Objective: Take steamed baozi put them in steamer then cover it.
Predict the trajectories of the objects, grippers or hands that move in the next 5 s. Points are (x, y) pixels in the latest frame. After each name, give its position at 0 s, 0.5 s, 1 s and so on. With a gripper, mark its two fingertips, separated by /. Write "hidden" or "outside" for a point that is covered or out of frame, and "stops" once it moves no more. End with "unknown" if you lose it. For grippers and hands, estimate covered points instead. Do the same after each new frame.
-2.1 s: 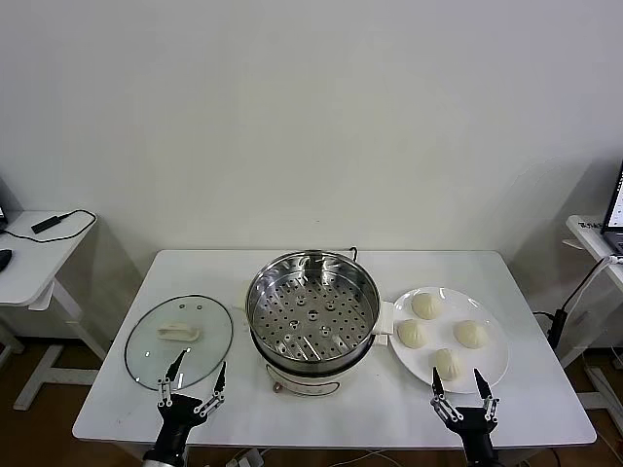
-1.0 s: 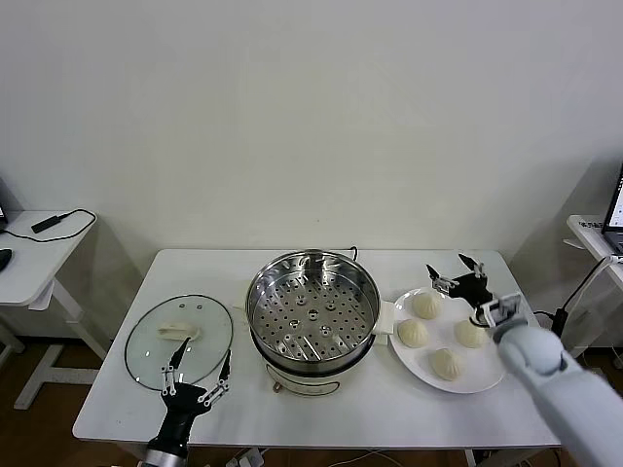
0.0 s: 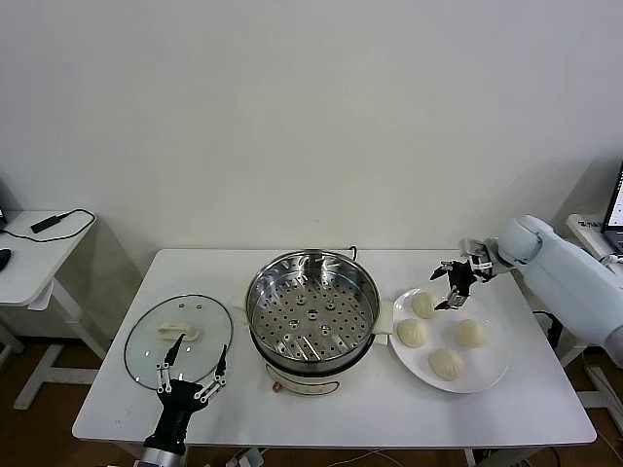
white baozi: (425, 306) (425, 306) (407, 286) (386, 265) (366, 244) (332, 264) (315, 285) stops
robot's right gripper: (436, 279)/(440, 309) (430, 287)/(437, 316) (428, 291)/(435, 315) (409, 254)/(424, 277) (345, 235)/(373, 250) (311, 266)/(340, 273) (302, 281)/(332, 286) (303, 280)/(338, 286) (353, 248)/(385, 270) (415, 275)/(432, 307) (416, 304)/(427, 336)

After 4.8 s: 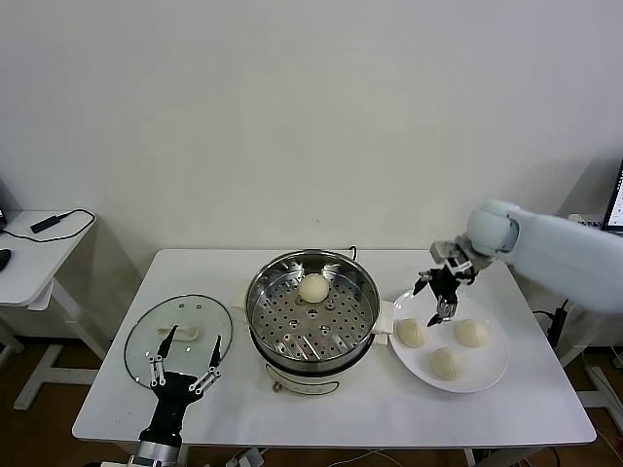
white baozi: (412, 333) (412, 322) (412, 312) (412, 302) (358, 276) (308, 287) (289, 301) (284, 307) (279, 314) stops
robot's right gripper: (418, 298)/(430, 330) (412, 312)/(421, 343) (412, 316)/(419, 342) (407, 276)/(418, 303) (345, 254)/(359, 282) (297, 277)/(309, 304) (278, 293)/(290, 319) (272, 297)/(286, 330) (305, 271)/(322, 305) (419, 274)/(439, 309) (451, 324)/(469, 359)

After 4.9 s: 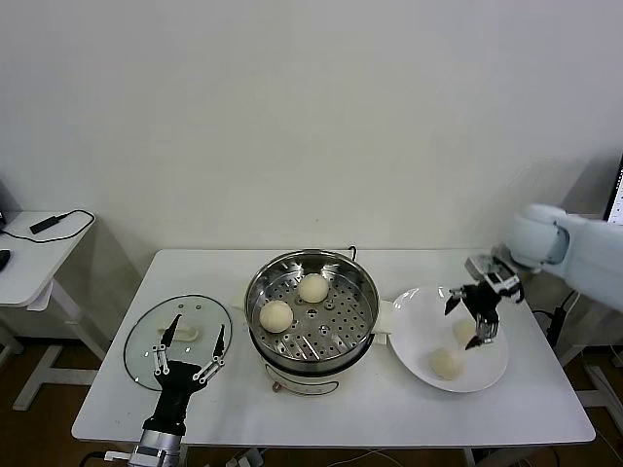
white baozi: (446, 363) (446, 363) (446, 363) (444, 348) (424, 326) (385, 329) (345, 331) (321, 337) (319, 343) stops
robot's right gripper: (451, 318)/(469, 353) (445, 338)/(461, 372) (443, 345)/(457, 376) (443, 339)/(457, 367) (405, 272)/(426, 297) (338, 286)/(369, 301) (312, 319)/(345, 321) (306, 340)/(339, 336) (304, 344)/(344, 338) (311, 303)/(352, 308) (403, 252)/(430, 283)

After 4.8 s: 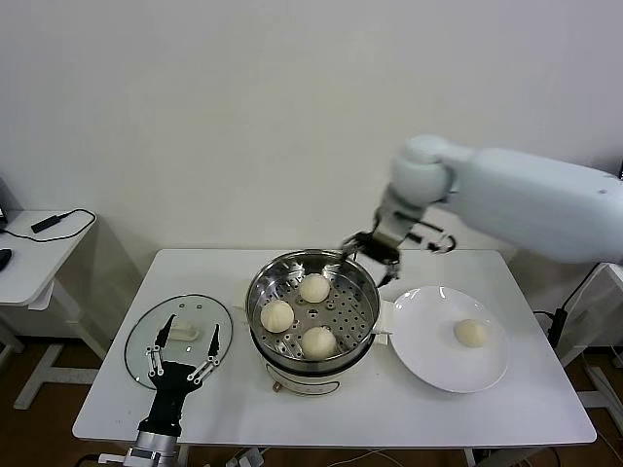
white baozi: (471, 333) (471, 333) (471, 333) (471, 332) (470, 332) (442, 301) (400, 272) (360, 288) (347, 302) (345, 306) (344, 308)
robot's right gripper: (357, 260)/(392, 284) (453, 273)/(472, 305) (472, 300)/(484, 332) (470, 312)/(480, 343) (471, 317)/(478, 343) (462, 297)/(471, 322) (392, 255)/(406, 281) (352, 278)/(367, 304) (347, 288)/(360, 314) (344, 288)/(359, 319) (336, 285)/(352, 319)

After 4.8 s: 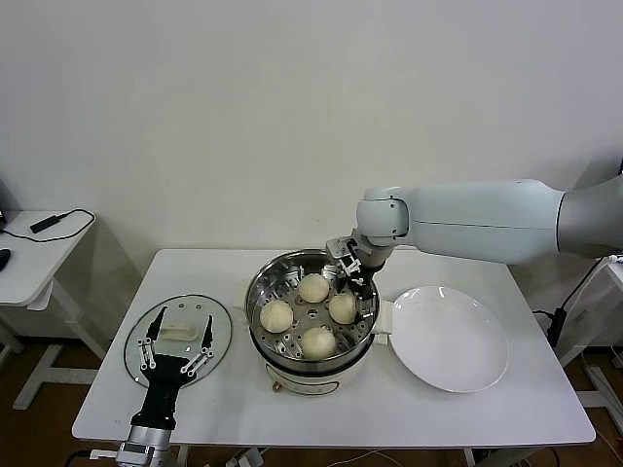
glass lid with cream handle: (178, 342) (178, 342) (178, 342) (178, 342) (178, 342) (178, 342) (178, 342) (178, 342) (178, 342) (176, 340) (168, 326)
robot's left gripper: (163, 306)/(211, 314) (163, 302)/(211, 312) (168, 290)/(213, 303) (168, 288)/(209, 304) (174, 307)/(198, 329) (175, 317)/(185, 340) (172, 308)/(180, 330) (174, 301)/(181, 323) (176, 298)/(183, 319) (181, 305)/(185, 316) (178, 309)/(179, 312)
robot's right gripper: (343, 289)/(359, 322) (310, 250)/(319, 288) (348, 157)/(322, 191) (429, 200)/(389, 214) (458, 273)/(417, 276) (467, 294)/(425, 295) (467, 300)/(425, 301) (469, 304)/(427, 304) (468, 304)/(425, 305) stops

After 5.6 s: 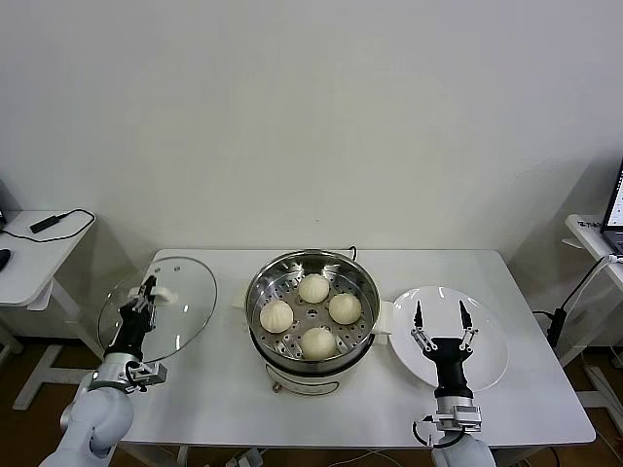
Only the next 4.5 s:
glass lid with cream handle: (158, 310) (214, 291) (267, 279) (302, 292) (311, 299) (312, 301) (312, 304) stops
robot's left gripper: (154, 274)/(156, 277) (185, 229)/(188, 233) (259, 232)/(262, 236) (300, 246)/(302, 250) (313, 254)/(314, 258) (317, 256)/(317, 260) (318, 260)/(318, 264) stops
robot's right gripper: (463, 301)/(420, 301) (469, 297)/(426, 297) (469, 299)/(427, 299) (470, 301)/(429, 300) (473, 302)/(432, 301) stops

